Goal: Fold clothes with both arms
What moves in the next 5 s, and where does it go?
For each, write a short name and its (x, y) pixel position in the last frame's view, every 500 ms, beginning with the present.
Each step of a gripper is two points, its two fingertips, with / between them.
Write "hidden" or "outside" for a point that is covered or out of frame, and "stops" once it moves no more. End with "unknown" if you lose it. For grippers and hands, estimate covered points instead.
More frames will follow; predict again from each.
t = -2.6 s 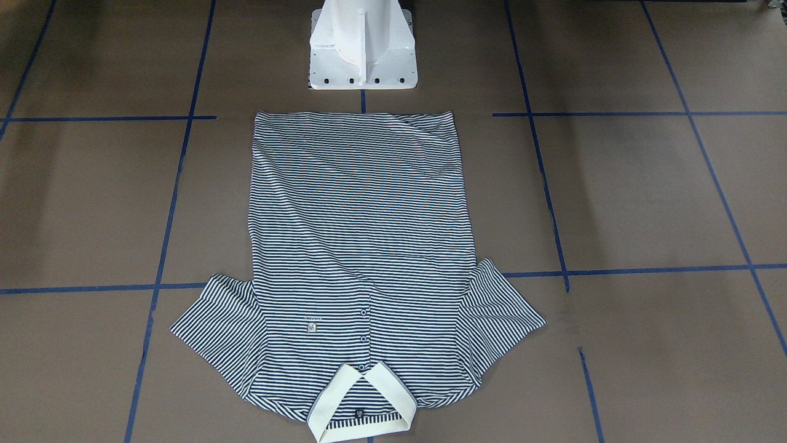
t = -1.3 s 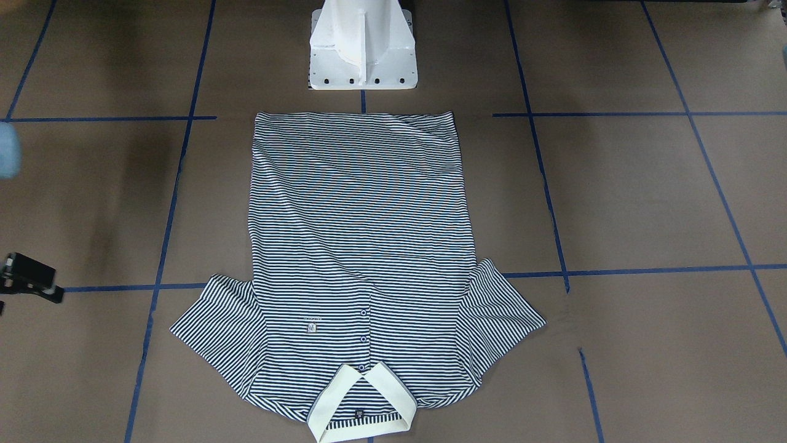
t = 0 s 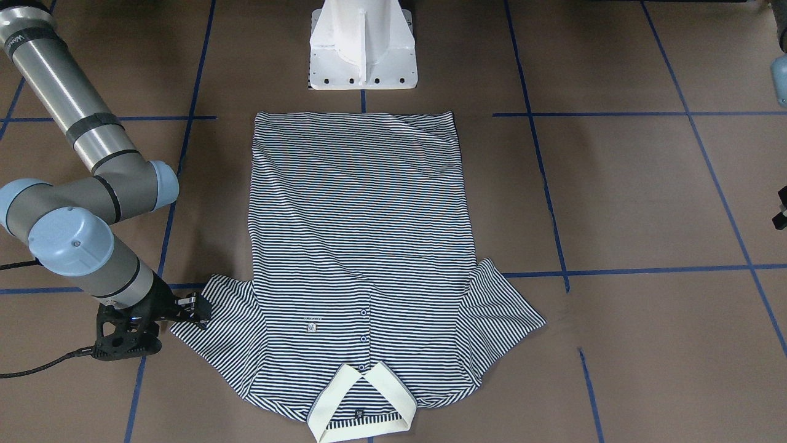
robot's left gripper: outside/(780, 228) outside/(781, 228) outside/(781, 229) outside/(780, 230) outside/(781, 231) outside/(780, 234) outside/(745, 252) (650, 277)/(604, 280) (573, 303)/(532, 313) (554, 316)/(514, 327) (547, 320)/(516, 328)
robot's right gripper: (206, 325)/(161, 332) (195, 330)/(171, 334) (193, 330)/(192, 331) (235, 305)/(233, 305) (315, 320)/(314, 321) (334, 333)/(315, 339) (314, 341)/(264, 353) (253, 314)/(200, 324) (208, 278)/(156, 293) (198, 273)/(146, 287) (198, 274)/(146, 287)

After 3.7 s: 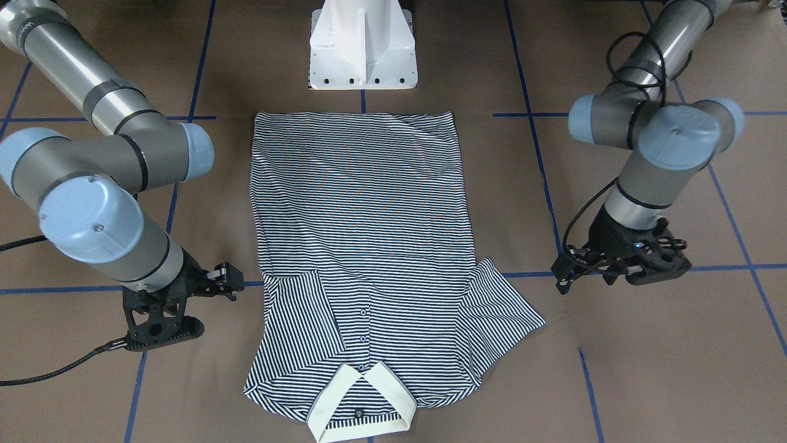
robot's left gripper: (610, 285)/(566, 292) (563, 310)/(522, 320) (552, 318)/(514, 328) (540, 323)/(520, 328) (523, 320)/(522, 320) (452, 310)/(451, 311) (419, 327)/(418, 327) (410, 332)/(407, 334) (416, 306)/(376, 320) (441, 243)/(397, 252) (456, 204)/(412, 210)
robot's right gripper: (235, 298)/(181, 311) (201, 274)/(149, 288) (197, 273)/(146, 287) (197, 274)/(146, 286) (196, 274)/(144, 286) (194, 274)/(142, 287) (180, 276)/(128, 287) (172, 275)/(121, 288) (175, 269)/(126, 280) (228, 207)/(184, 211) (272, 141)/(233, 141)

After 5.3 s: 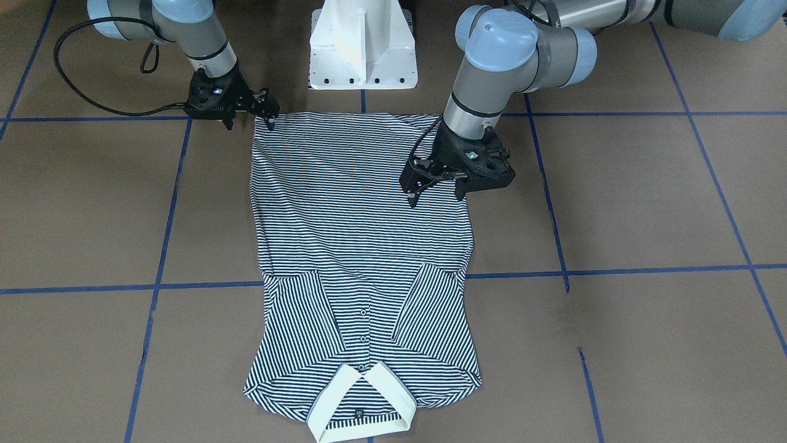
robot's left gripper: (455, 201)/(412, 206) (454, 198)/(410, 202) (454, 197)/(410, 202) (453, 197)/(409, 201) (453, 197)/(409, 202) (463, 183)/(423, 189) (464, 131)/(430, 143) (460, 112)/(430, 127) (462, 111)/(434, 126) (456, 115)/(438, 125) (445, 118)/(445, 119)
robot's right gripper: (272, 129)/(234, 128) (275, 120)/(238, 119) (281, 115)/(244, 114) (274, 118)/(252, 117) (261, 120)/(260, 120) (263, 118)/(262, 118) stops

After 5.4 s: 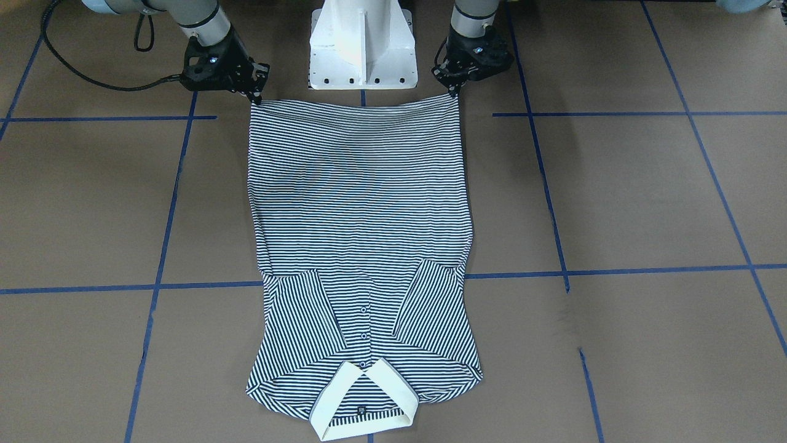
striped polo shirt: (363, 262) (367, 229) (369, 221) (371, 238) (375, 261) (377, 278) (375, 280) stops
robot's left gripper: (451, 97)/(451, 98) (452, 53)/(451, 53) (445, 51)/(444, 51) (456, 101)/(456, 101) (484, 182)/(483, 182) (508, 263)/(507, 263) (508, 286)/(507, 286) (500, 290)/(500, 290) (502, 294)/(479, 303) (506, 283)/(467, 298) (490, 263)/(451, 278)
robot's right gripper: (260, 103)/(259, 103) (256, 67)/(255, 67) (259, 78)/(259, 79) (251, 152)/(250, 153) (240, 234)/(239, 234) (250, 310)/(249, 310) (248, 345)/(247, 345) (263, 344)/(262, 344) (277, 336)/(257, 338) (292, 280)/(247, 287) (280, 215)/(240, 220)

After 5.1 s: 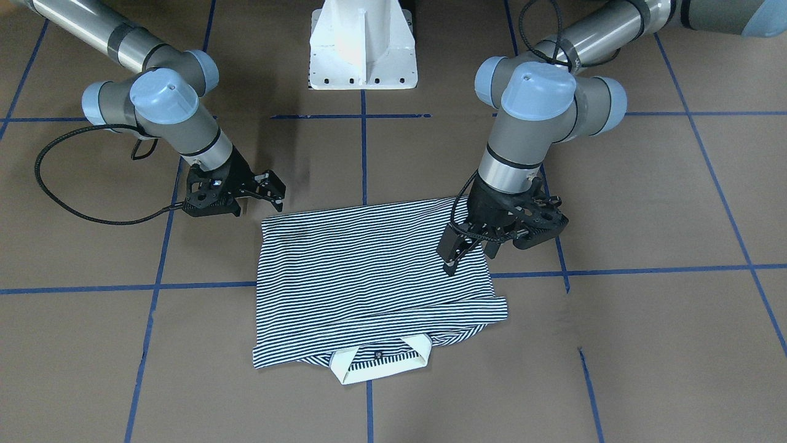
striped polo shirt: (374, 284) (374, 284) (372, 283) (366, 278) (356, 269) (328, 237) (301, 204) (280, 180) stops
robot's left gripper: (487, 260)/(449, 275) (488, 259)/(450, 274) (492, 259)/(454, 275) (493, 259)/(455, 275) (490, 257)/(452, 272) (478, 247)/(439, 260) (455, 219)/(416, 230) (430, 159)/(396, 175) (420, 136)/(391, 154) (417, 140)/(389, 157) (409, 144)/(384, 159)
robot's right gripper: (281, 210)/(241, 214) (286, 215)/(250, 219) (289, 225)/(258, 229) (275, 228)/(272, 229) (254, 200)/(252, 200) (223, 122)/(222, 122) (230, 86)/(220, 89) (235, 97)/(199, 105) (239, 107)/(202, 116) stops

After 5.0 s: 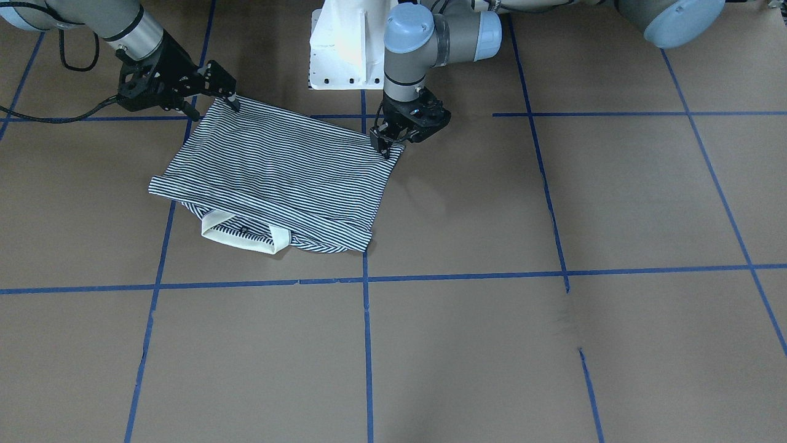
striped polo shirt: (280, 180) (280, 180) (287, 186) (315, 210) (343, 235) (363, 253) (365, 258) (368, 262) stops
robot's left gripper: (409, 144)/(384, 159) (401, 151)/(392, 157) (402, 163)/(402, 164) (442, 219)/(441, 219) (441, 297)/(440, 298) (438, 357)/(437, 358) (450, 369)/(426, 377) (470, 346)/(425, 362) (502, 290)/(455, 302) (506, 273)/(459, 283) (502, 270)/(455, 280)
robot's right gripper: (238, 110)/(201, 119) (238, 110)/(200, 119) (237, 110)/(199, 120) (236, 110)/(199, 120) (234, 112)/(197, 122) (237, 113)/(200, 123) (244, 130)/(205, 138) (277, 161)/(235, 166) (327, 172)/(284, 175) (353, 176)/(311, 177) (342, 173)/(301, 174)

